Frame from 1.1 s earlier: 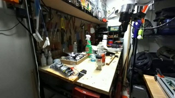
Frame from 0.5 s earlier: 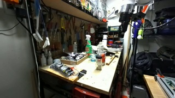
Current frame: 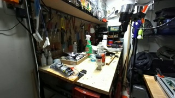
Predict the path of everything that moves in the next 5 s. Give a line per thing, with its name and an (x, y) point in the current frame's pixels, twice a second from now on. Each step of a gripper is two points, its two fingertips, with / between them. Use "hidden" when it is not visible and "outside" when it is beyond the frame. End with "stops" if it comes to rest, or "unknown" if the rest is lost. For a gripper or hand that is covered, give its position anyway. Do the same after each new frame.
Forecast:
gripper: (119, 38)/(122, 38) (119, 38)/(122, 38) (119, 38)/(122, 38) (119, 38)/(122, 38) (119, 38)/(122, 38) (119, 38)/(122, 38) (118, 38)/(121, 38) (112, 38)/(114, 39) (107, 51)/(110, 54) (99, 52)/(99, 55) (97, 55)/(96, 58)

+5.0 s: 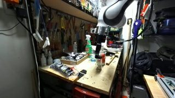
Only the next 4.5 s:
clear jar with black lid: (99, 63) (99, 63) (97, 59) (92, 52) (90, 49) (92, 49) (93, 50) (93, 51) (93, 53) (94, 53)
gripper: (97, 55)/(96, 58) (98, 58)/(97, 62) (98, 59)/(98, 61) (93, 50)/(93, 51) (90, 46)/(88, 47) (92, 46)/(90, 47) (94, 47)/(91, 48) (94, 49)/(91, 50) (94, 49)/(91, 51) (93, 44)/(89, 46)

